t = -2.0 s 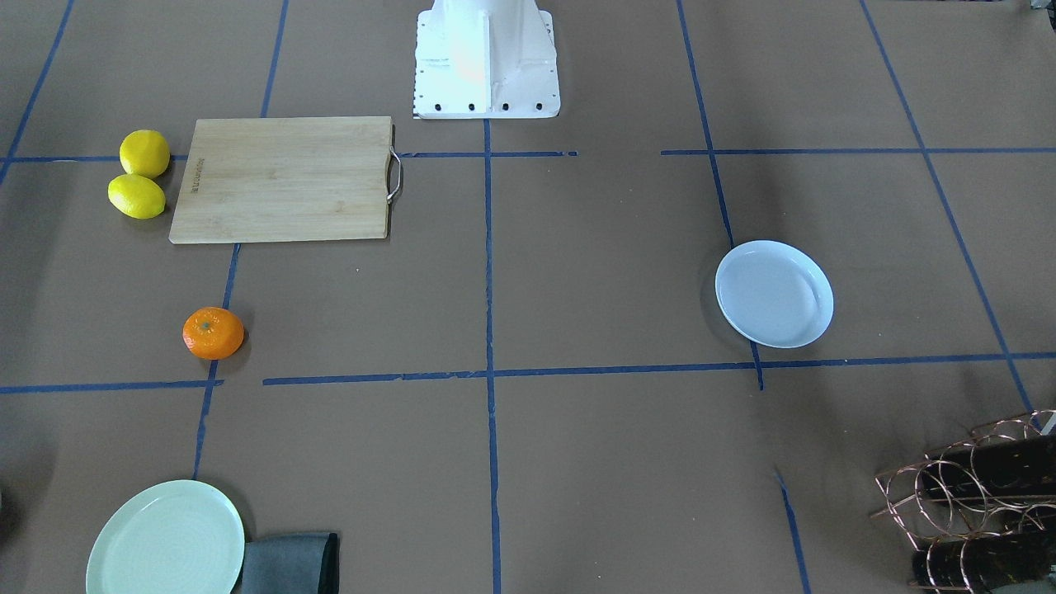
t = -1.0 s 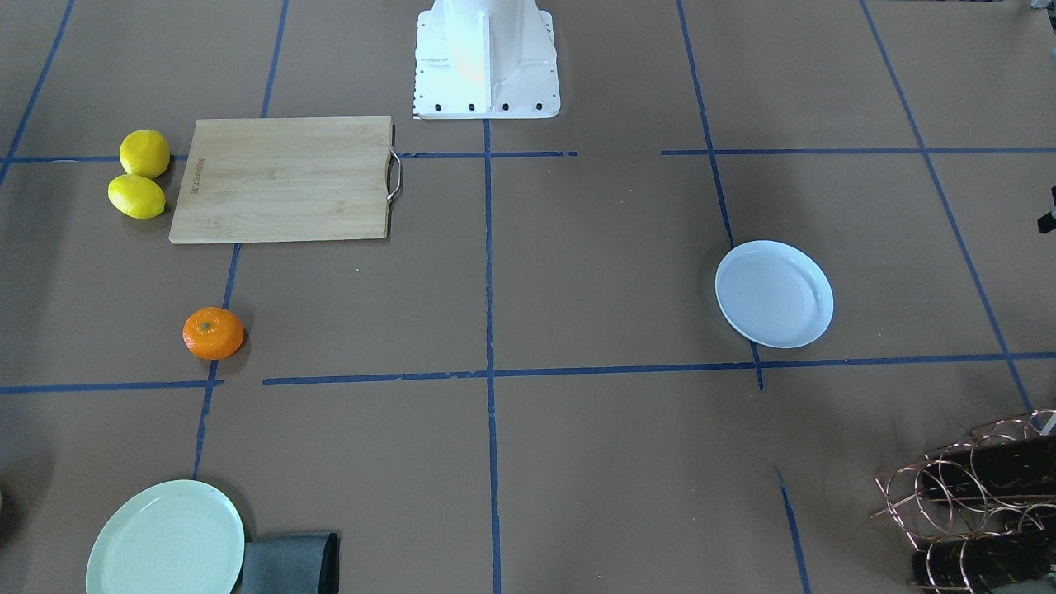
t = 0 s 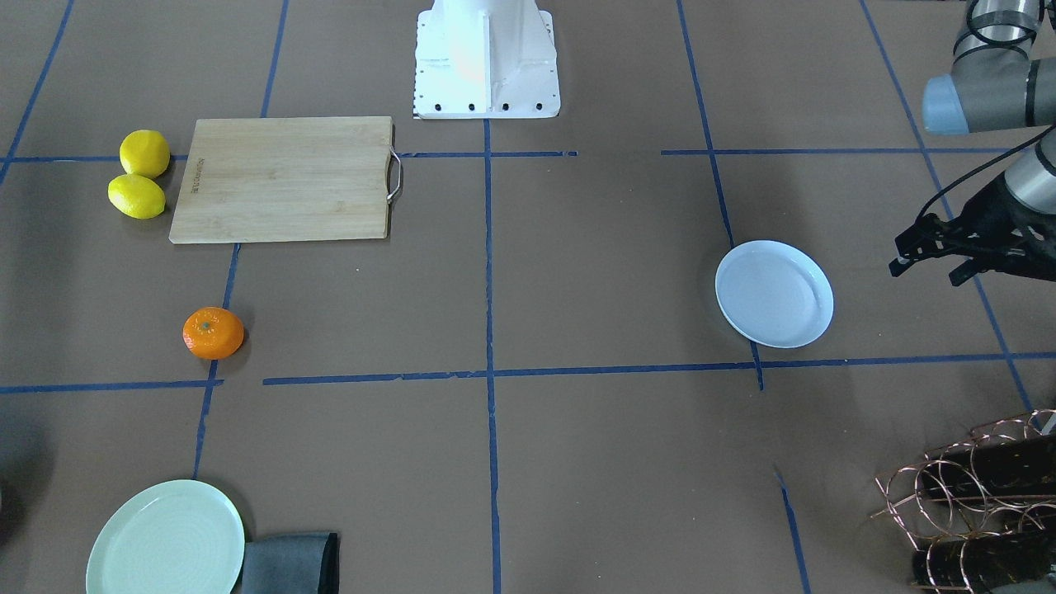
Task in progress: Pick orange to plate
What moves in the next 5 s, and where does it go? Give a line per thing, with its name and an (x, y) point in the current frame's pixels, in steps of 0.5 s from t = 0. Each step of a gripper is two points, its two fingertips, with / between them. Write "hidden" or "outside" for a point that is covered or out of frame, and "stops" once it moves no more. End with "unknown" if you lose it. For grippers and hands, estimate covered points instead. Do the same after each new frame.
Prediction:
pale blue plate: (774, 294) (774, 294) (774, 294) (774, 294) (772, 286) (771, 276) (769, 267) (647, 283) (528, 300) (502, 306) (491, 302)
robot's left gripper: (950, 283)/(894, 273) (876, 282)/(825, 281) (853, 286)/(806, 286) (841, 289)/(804, 289) (831, 291)/(808, 291) (826, 264)/(824, 263) (829, 255)/(828, 255) (724, 278)/(723, 278) (578, 282)/(577, 282) (549, 286)/(548, 287) (546, 281)/(534, 284)
robot's right gripper: outside outside outside outside outside outside outside outside (1, 264)/outside (70, 264)/outside (119, 271)/(45, 275)

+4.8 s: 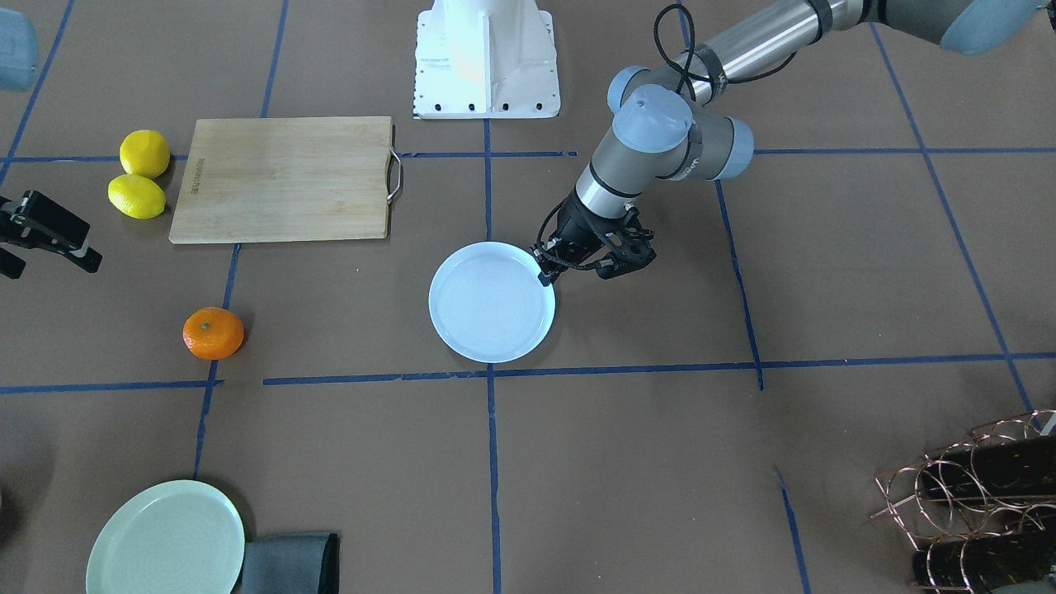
orange: (213, 333) (213, 333) (213, 333) (213, 333) (213, 333) (213, 333) (221, 327) (233, 320) (285, 304) (377, 292) (432, 299)
robot's left gripper: (540, 282)/(539, 282) (573, 288)/(540, 297) (638, 293)/(590, 302) (693, 293)/(640, 300) (720, 286)/(667, 292) (723, 286)/(670, 292) (723, 285)/(670, 292) (751, 286)/(694, 292) (870, 267)/(800, 263) (1035, 242)/(953, 228) outside/(1047, 214)
robot's right gripper: (99, 267)/(26, 271) (155, 277)/(81, 280) (215, 299)/(147, 304) (228, 312)/(162, 316) (233, 319)/(168, 323) (238, 329)/(174, 332) (235, 332)/(183, 336) (252, 316)/(201, 323) (337, 291)/(287, 300) (449, 291)/(403, 299) (489, 298)/(445, 306)

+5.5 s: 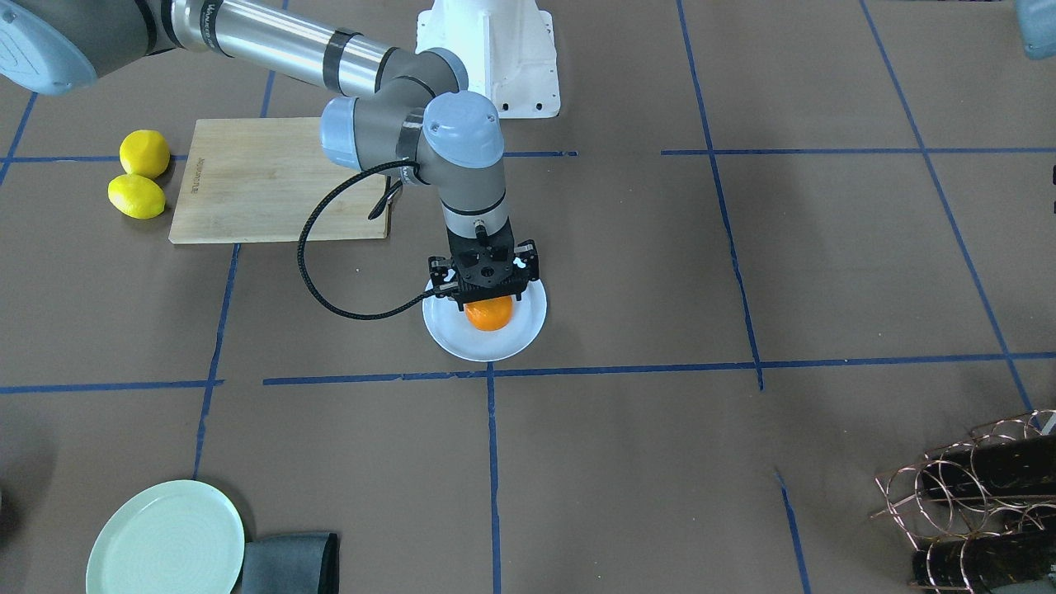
robot's right gripper: (510, 298)/(457, 308) (481, 292)/(418, 301) (277, 278)/(201, 295) (32, 273)/outside outside outside outside outside outside stops

